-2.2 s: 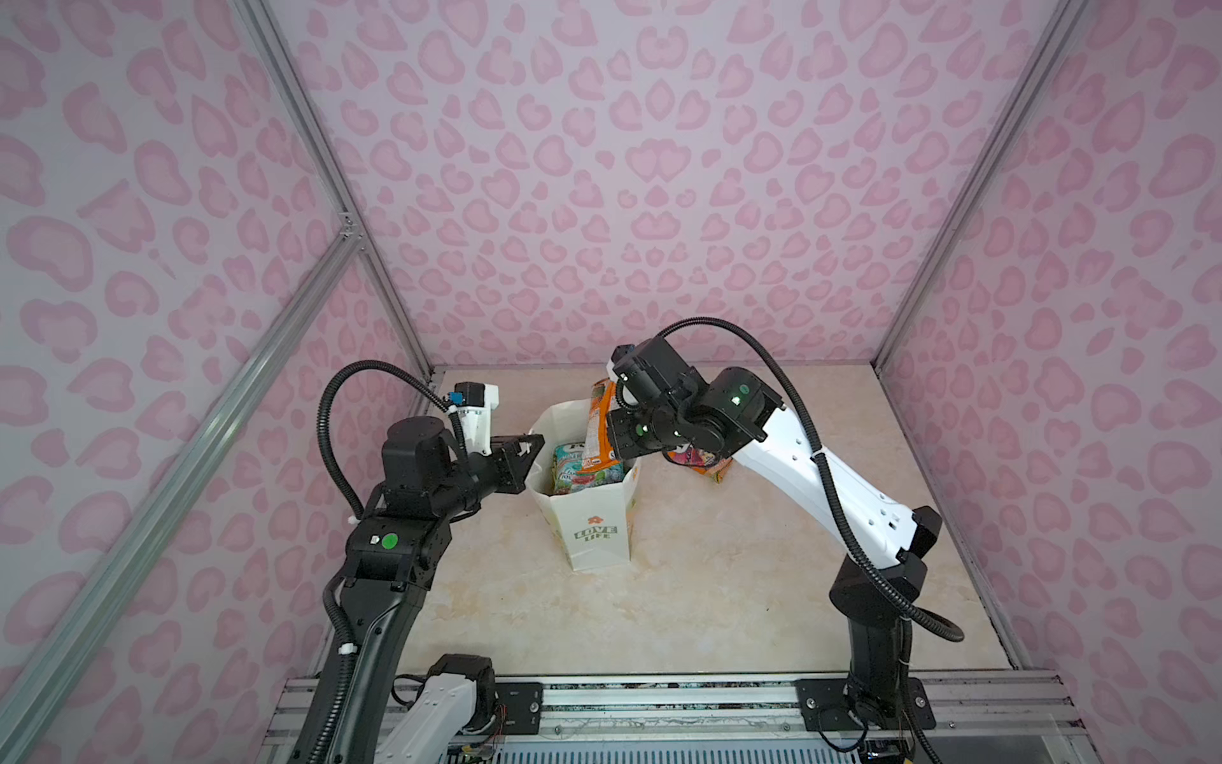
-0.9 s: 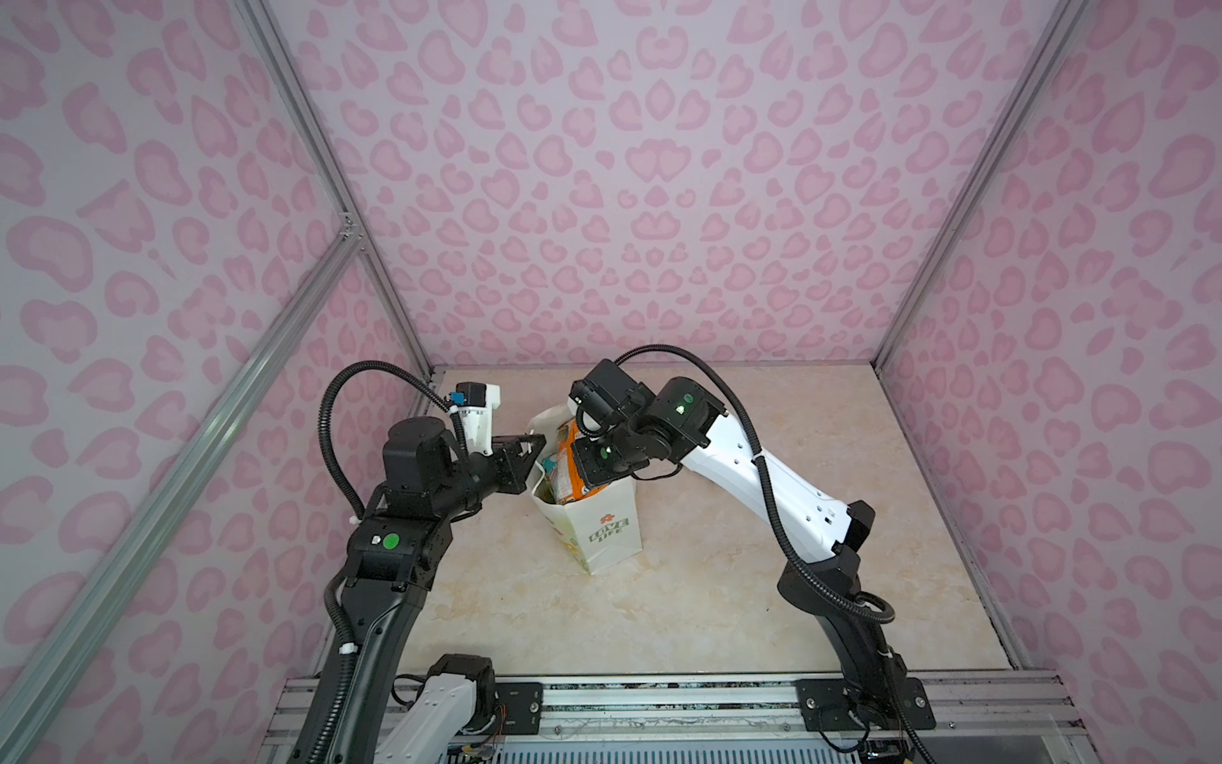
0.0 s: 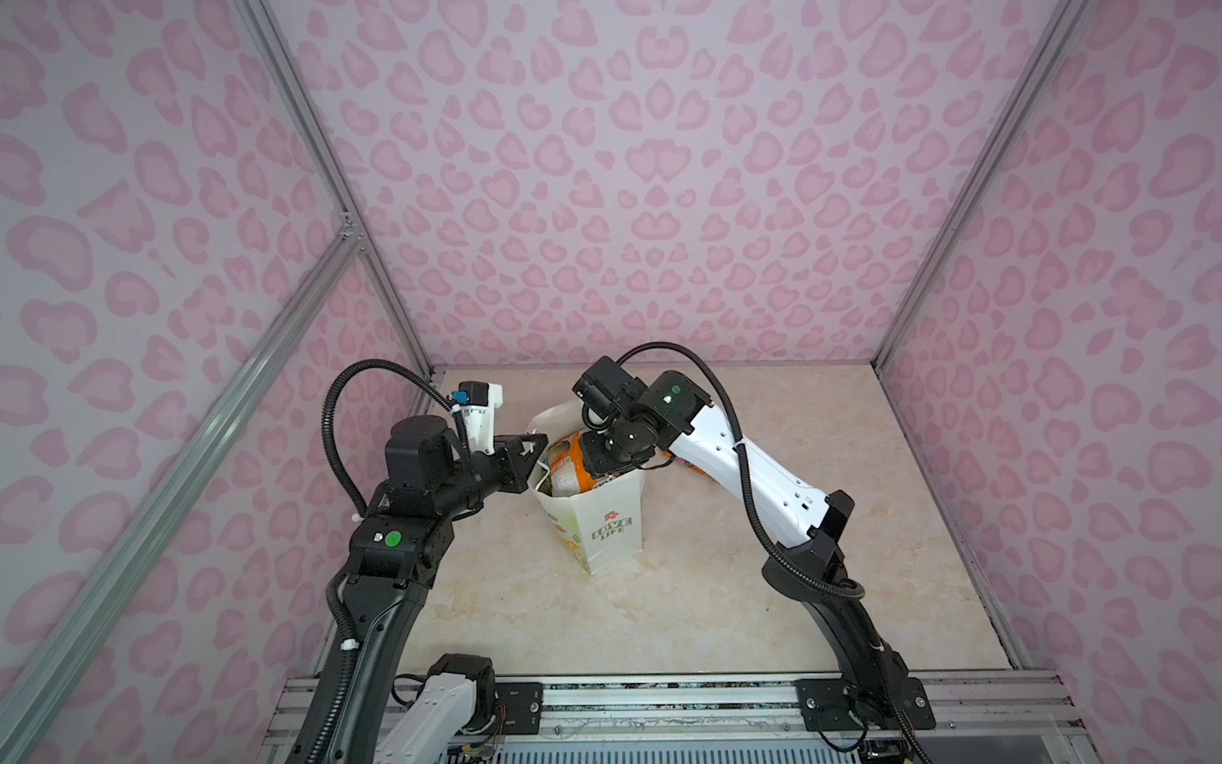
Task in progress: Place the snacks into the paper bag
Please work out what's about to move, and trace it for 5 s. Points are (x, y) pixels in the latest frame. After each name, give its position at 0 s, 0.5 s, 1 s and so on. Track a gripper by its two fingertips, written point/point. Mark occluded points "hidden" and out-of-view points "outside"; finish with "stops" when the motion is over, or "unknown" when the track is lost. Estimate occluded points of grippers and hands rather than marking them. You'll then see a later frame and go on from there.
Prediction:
orange and pink Fox's candy packet: (701, 447) (701, 447) (701, 447) (701, 447) (701, 447) (698, 447) (697, 448) (696, 452) (700, 460) (712, 448) (697, 390)
robot's right gripper: (586, 466)/(613, 457) (585, 409)/(629, 396) (746, 377)/(789, 392) (756, 443)/(785, 465) (721, 444)/(746, 467) (711, 430)/(734, 452) (703, 420)/(723, 437) (702, 434)/(722, 443) (712, 453)/(721, 457) (728, 426)/(733, 429) (731, 357)/(736, 360)

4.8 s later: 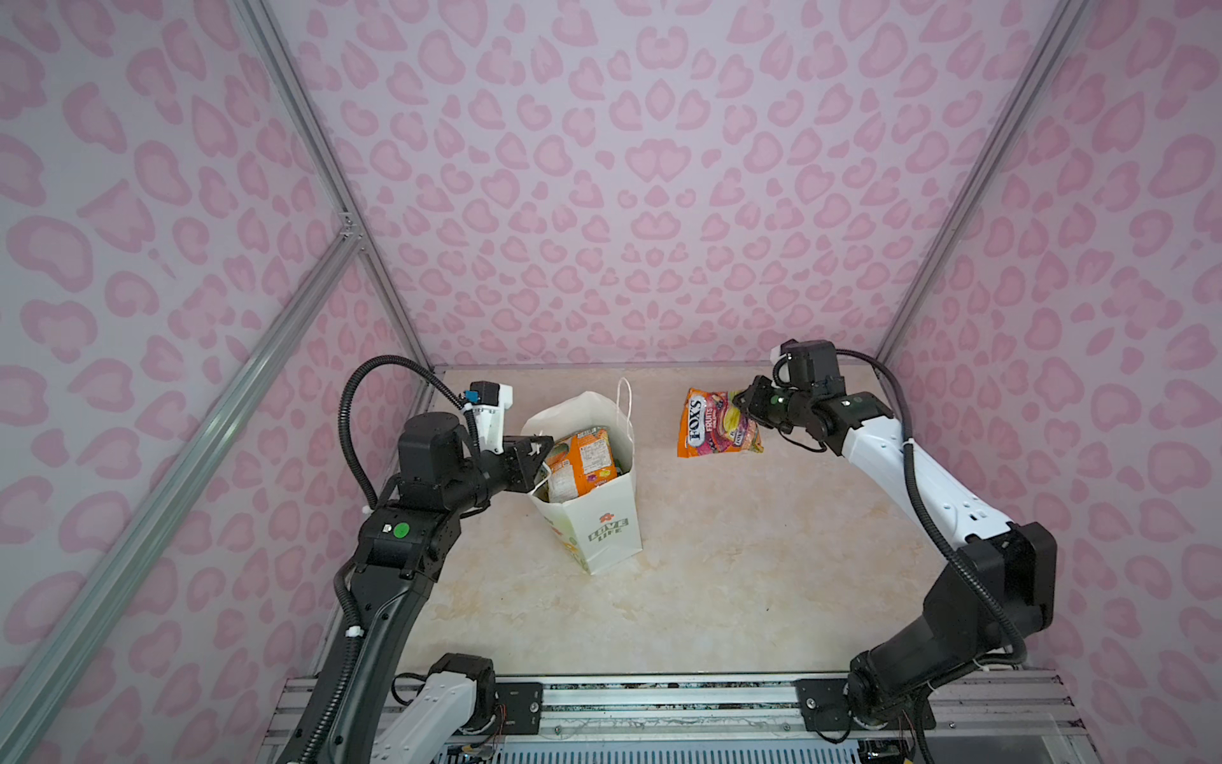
orange and pink Fox's candy packet: (718, 422) (664, 342) (567, 384) (582, 411) (596, 405) (581, 418) (578, 435) (578, 447) (588, 458) (578, 470) (578, 470)
robot's right gripper: (735, 399)/(740, 402) (688, 313)/(694, 316) (580, 351)/(587, 352) (599, 386)/(606, 386) (604, 373)/(611, 373) (586, 386)/(594, 385) (578, 405)/(585, 405) (592, 423)/(599, 422) (600, 430)/(607, 429) (579, 440)/(586, 439) (582, 433)/(604, 430)

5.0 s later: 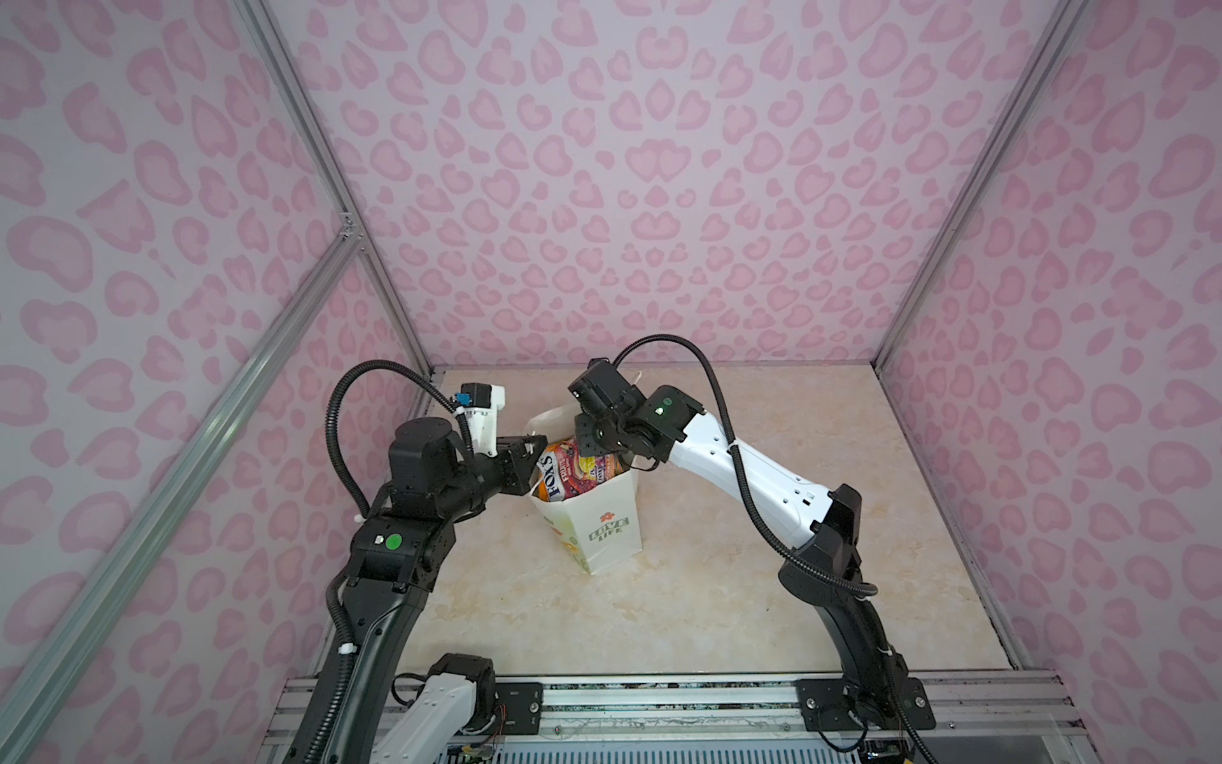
white paper bag: (590, 483) (590, 483) (590, 486) (590, 485) (590, 483) (590, 483) (634, 489) (663, 490) (658, 477) stops
orange and pink Fox's candy packet: (578, 470) (577, 470) (580, 470) (582, 470) (582, 466) (582, 466) (633, 465) (665, 463) (655, 456) stops
robot's left gripper: (545, 440)/(546, 440) (545, 440)/(546, 440) (545, 440)/(546, 440) (545, 440)/(547, 440) (544, 440)/(545, 440) (542, 439)/(543, 439) (563, 410)/(564, 410) (613, 401)/(614, 401) (616, 408)/(617, 408) (603, 409)/(619, 407) (574, 413)/(620, 409)
robot's right gripper: (582, 433)/(604, 430) (562, 420)/(581, 416) (584, 454)/(601, 452) (563, 445)/(593, 440) (599, 396)/(645, 389) (617, 405)/(632, 403) (657, 402)/(659, 402) (710, 403)/(711, 403) (707, 402)/(708, 402) (695, 401)/(712, 403) (689, 394)/(721, 400)

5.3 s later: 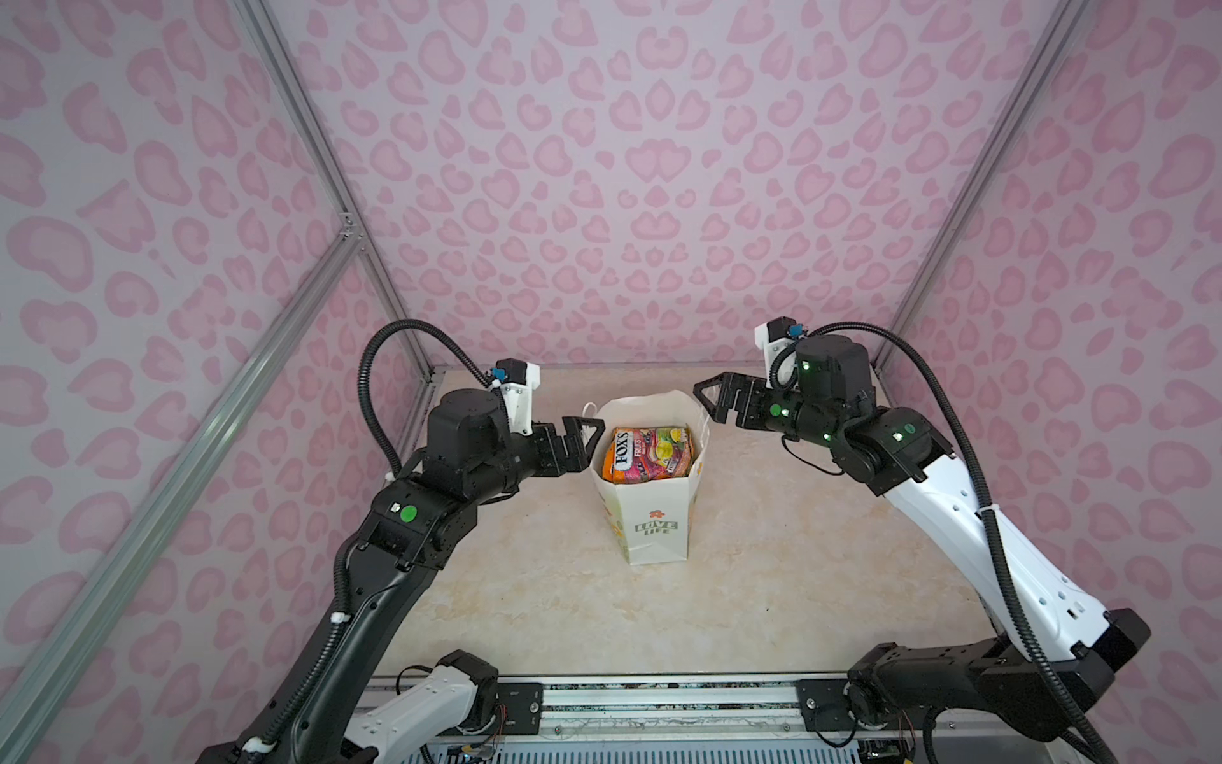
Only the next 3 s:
robot's left gripper: (556, 427)/(602, 424) (478, 468)/(530, 453) (430, 494)/(480, 469) (419, 507)/(466, 480) (450, 487)/(497, 472) (453, 475)/(500, 463) (456, 474)/(503, 463)
robot's right gripper: (697, 388)/(739, 394) (780, 397)/(834, 410) (823, 424)/(875, 444) (824, 452)/(875, 469) (812, 460)/(863, 470) (812, 465)/(862, 472) (805, 461)/(854, 466)

